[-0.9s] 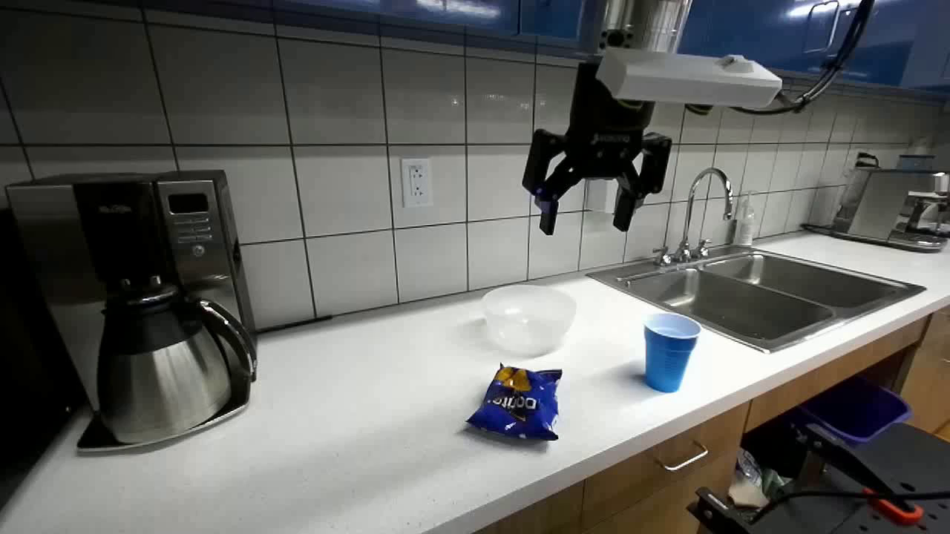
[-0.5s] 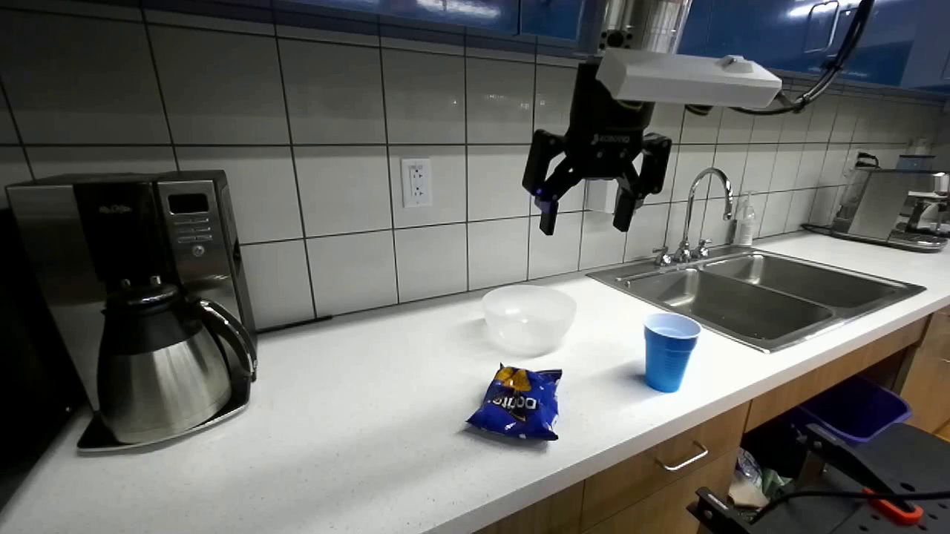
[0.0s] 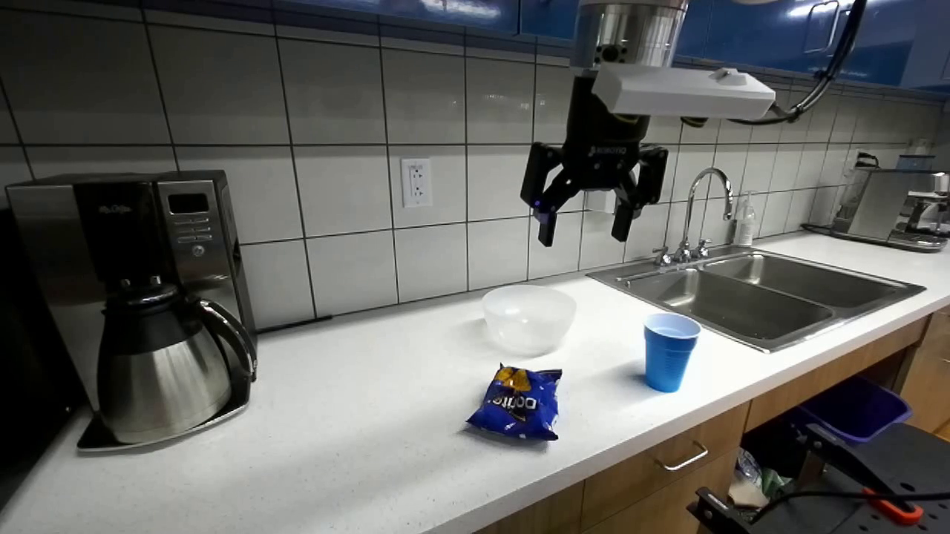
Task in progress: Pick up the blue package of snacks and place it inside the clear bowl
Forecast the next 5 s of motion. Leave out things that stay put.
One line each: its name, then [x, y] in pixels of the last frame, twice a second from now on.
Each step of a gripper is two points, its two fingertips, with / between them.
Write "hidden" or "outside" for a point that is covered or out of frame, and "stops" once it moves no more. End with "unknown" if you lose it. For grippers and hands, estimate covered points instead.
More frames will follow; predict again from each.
gripper: [613, 236]/[548, 243] [605, 280]/[540, 292] [608, 318]/[546, 335] [593, 343]/[535, 360] [570, 365]/[515, 381] [552, 378]/[498, 394] [547, 388]/[493, 403] [544, 392]/[490, 405] [544, 393]/[490, 406] [546, 390]/[493, 403] [536, 398]/[503, 406]

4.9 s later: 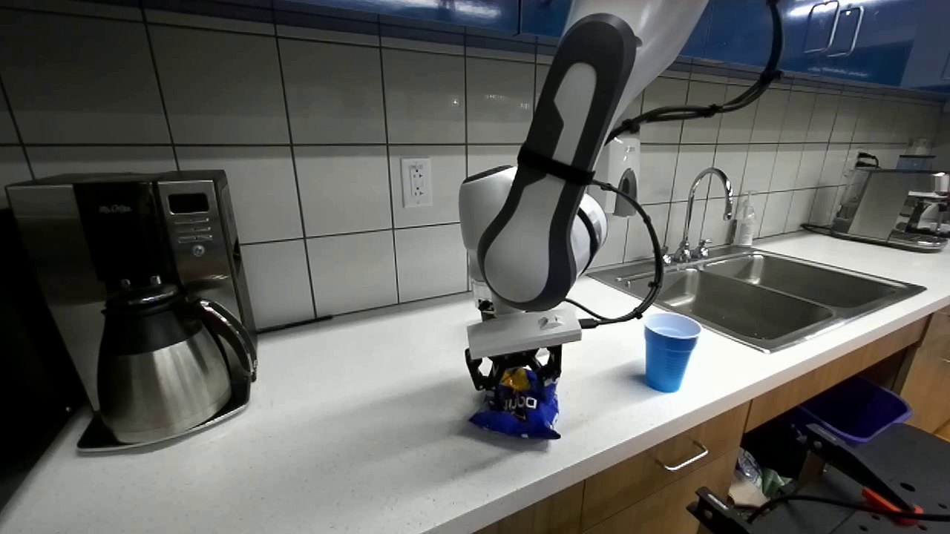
blue snack bag: [520, 405] [516, 403] [515, 402] [509, 368] [503, 334] [500, 304] [509, 300] [524, 309] [539, 317] stops
gripper: [540, 396]/[500, 405] [518, 393]/[509, 395] [510, 388]/[509, 388] [511, 372]/[511, 372] [499, 323]/[498, 323] [491, 292]/[491, 292] [515, 274]/[514, 274] [543, 284]/[542, 284] [540, 298]/[534, 297] [538, 298]/[510, 294] [540, 299]/[497, 296]

